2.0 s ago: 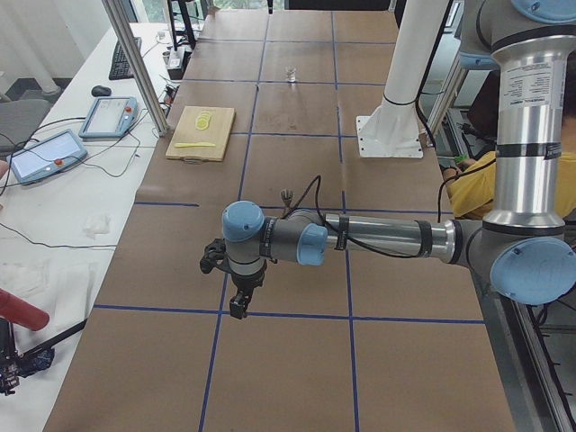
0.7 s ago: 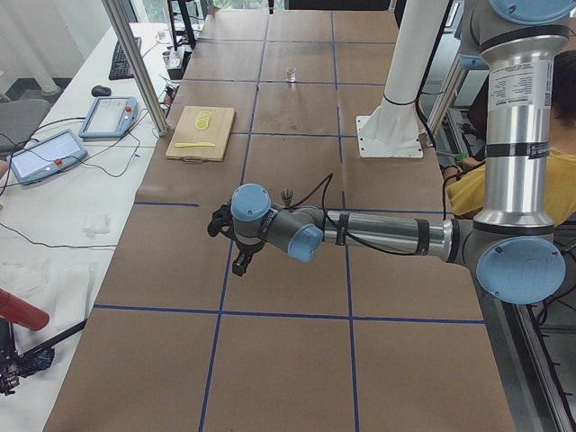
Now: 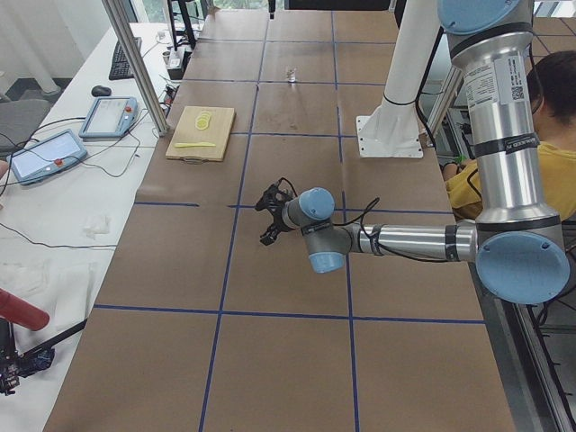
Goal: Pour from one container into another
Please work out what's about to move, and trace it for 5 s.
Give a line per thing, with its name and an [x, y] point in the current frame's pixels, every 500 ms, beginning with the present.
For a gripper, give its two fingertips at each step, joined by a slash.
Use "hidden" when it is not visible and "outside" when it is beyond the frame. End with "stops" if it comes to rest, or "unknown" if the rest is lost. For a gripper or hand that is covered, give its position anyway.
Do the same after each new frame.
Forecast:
robot's left gripper: [264, 237]/[279, 217] [285, 228]/[301, 209] [290, 221]/[304, 201] [298, 218]/[308, 197] [301, 218]/[310, 198] [302, 213]/[309, 195] [297, 211]/[303, 193] [296, 215]/[301, 197] [292, 216]/[296, 197] [286, 214]/[291, 196] [284, 213]/[289, 195]

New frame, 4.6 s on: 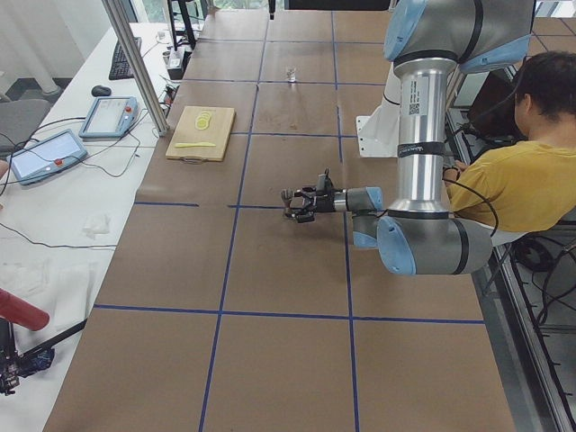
metal jigger: [287, 203] [287, 203] [287, 203] [286, 200] [284, 192] [283, 178] [281, 160] [281, 153] [281, 148] [281, 143] [281, 141]
robot's left gripper: [286, 214]/[290, 196] [283, 213]/[288, 196] [280, 212]/[284, 197] [278, 210]/[281, 200] [278, 201]/[279, 197] [274, 187]/[276, 183] [273, 165]/[274, 161] [273, 153]/[275, 149] [272, 148]/[274, 144] stops
robot's right gripper: [272, 22]/[272, 16] [272, 22]/[271, 16] [272, 22]/[271, 16] [272, 22]/[271, 16] [272, 22]/[271, 16] [272, 21]/[270, 15] [270, 21]/[268, 15] [274, 28]/[270, 22] [278, 44]/[275, 37] [289, 59]/[288, 53] [302, 64]/[300, 57]

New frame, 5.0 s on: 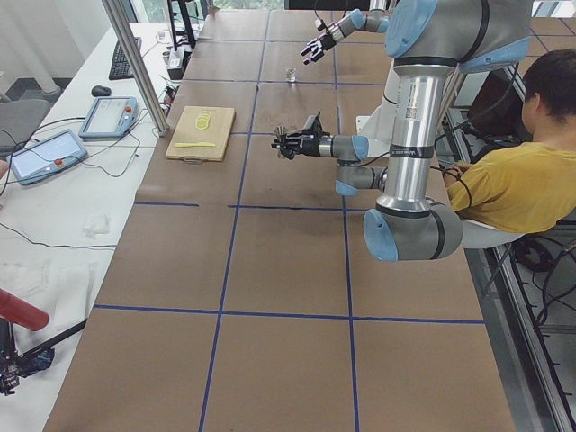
robot's right gripper: [303, 65]/[301, 57] [306, 76]/[304, 67] [304, 81]/[303, 73] [302, 80]/[301, 71] [298, 79]/[297, 70] [292, 80]/[292, 70] [289, 80]/[289, 71] [288, 81]/[289, 72] [287, 80]/[287, 74] [287, 80]/[286, 75] [283, 82]/[282, 77]

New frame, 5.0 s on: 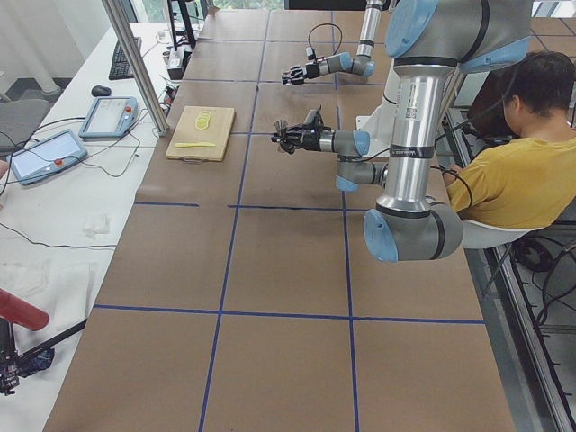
metal jigger: [281, 135] [281, 131] [282, 128] [281, 124] [280, 121] [279, 117] [284, 114] [289, 111] [291, 108] [293, 106] [295, 104]
robot's left gripper: [272, 140]/[274, 136] [273, 138]/[275, 135] [273, 134]/[275, 130] [272, 128]/[274, 125] [271, 126]/[273, 123] [272, 122]/[275, 119] [279, 120]/[282, 118] [284, 114]/[288, 112] [288, 109]/[292, 108] [290, 109]/[294, 108] [292, 107]/[296, 105]
robot's right gripper: [282, 83]/[282, 78] [278, 82]/[277, 77] [277, 83]/[276, 79] [277, 87]/[276, 82] [278, 84]/[277, 79] [281, 80]/[280, 73] [286, 80]/[284, 73] [291, 80]/[289, 71] stops

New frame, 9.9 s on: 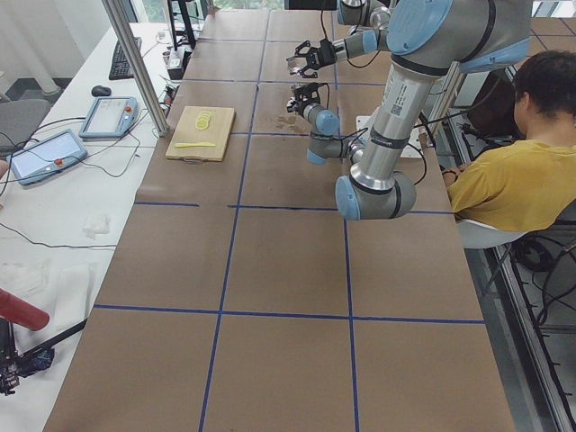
metal jigger: [296, 98] [296, 98] [296, 98] [296, 98] [295, 97] [293, 96] [289, 95] [284, 105] [276, 125] [269, 144] [268, 173]
small clear glass: [293, 66] [293, 65] [293, 65] [293, 64] [293, 62] [293, 60] [293, 59] [290, 57] [286, 53] [282, 50] [282, 50]
robot's left gripper: [292, 100]/[296, 99] [292, 100]/[296, 99] [292, 100]/[296, 99] [292, 100]/[296, 99] [292, 99]/[296, 97] [292, 97]/[296, 96] [287, 97]/[291, 96] [279, 100]/[283, 98] [264, 120]/[268, 118] [260, 147]/[263, 144] [258, 186]/[260, 182]
robot's right gripper: [288, 73]/[285, 61] [288, 73]/[285, 61] [288, 73]/[285, 61] [288, 72]/[285, 60] [288, 69]/[285, 56] [288, 67]/[286, 56] [288, 66]/[285, 56] [286, 63]/[284, 54] [279, 60]/[278, 53] [277, 56]/[277, 49] [277, 56]/[277, 49]

